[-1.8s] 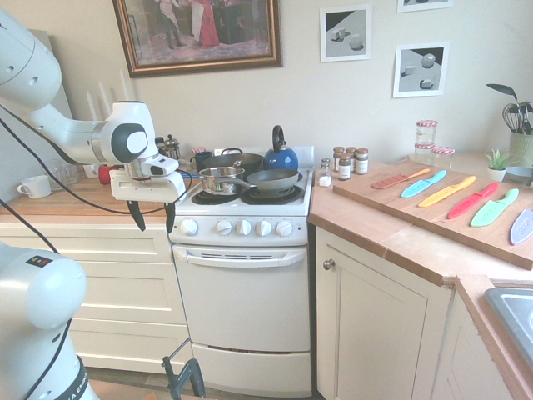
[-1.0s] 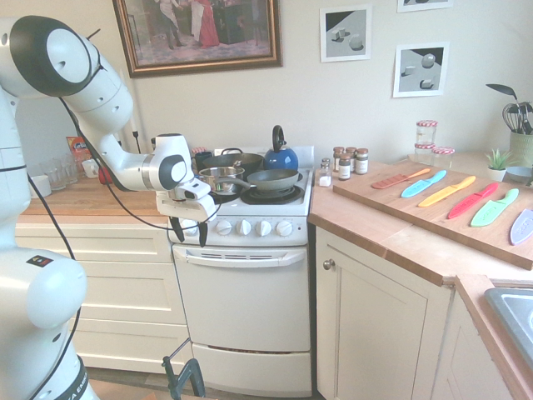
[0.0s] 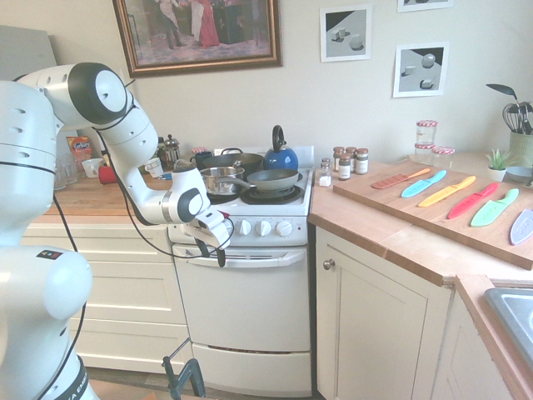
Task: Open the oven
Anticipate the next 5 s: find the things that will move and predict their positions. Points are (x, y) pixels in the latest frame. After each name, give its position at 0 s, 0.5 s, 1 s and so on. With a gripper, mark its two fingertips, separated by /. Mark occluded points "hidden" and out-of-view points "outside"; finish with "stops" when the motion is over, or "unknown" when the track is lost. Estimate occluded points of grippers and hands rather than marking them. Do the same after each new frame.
white oven door: (245, 298) (245, 298) (245, 298) (245, 298) (245, 298) (245, 298) (244, 298) (243, 300) (240, 306) (237, 313) (236, 317)
robot gripper: (207, 258)/(222, 267) (207, 255)/(222, 264) (210, 253)/(223, 263) (216, 257)/(230, 267) (216, 259)/(231, 272) (213, 259)/(229, 274) (224, 262)/(240, 280) (240, 269)/(257, 292) (246, 287)/(265, 312) (253, 306)/(272, 332) (257, 317)/(277, 344)

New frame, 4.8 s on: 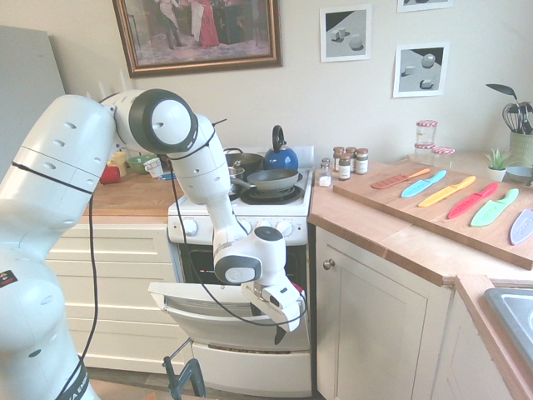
white oven door: (236, 317) (236, 317) (236, 315) (240, 307) (243, 300) (245, 298) (245, 298) (243, 300) (241, 304) (239, 307) (237, 311)
robot gripper: (257, 317)/(277, 344) (257, 317)/(277, 344) (247, 311)/(267, 334) (197, 278)/(219, 290) (163, 253)/(185, 256) (193, 256)/(213, 260) (204, 257)/(222, 264) (212, 267)/(230, 275) (219, 280)/(238, 288) (225, 292)/(247, 302) (224, 302)/(246, 310)

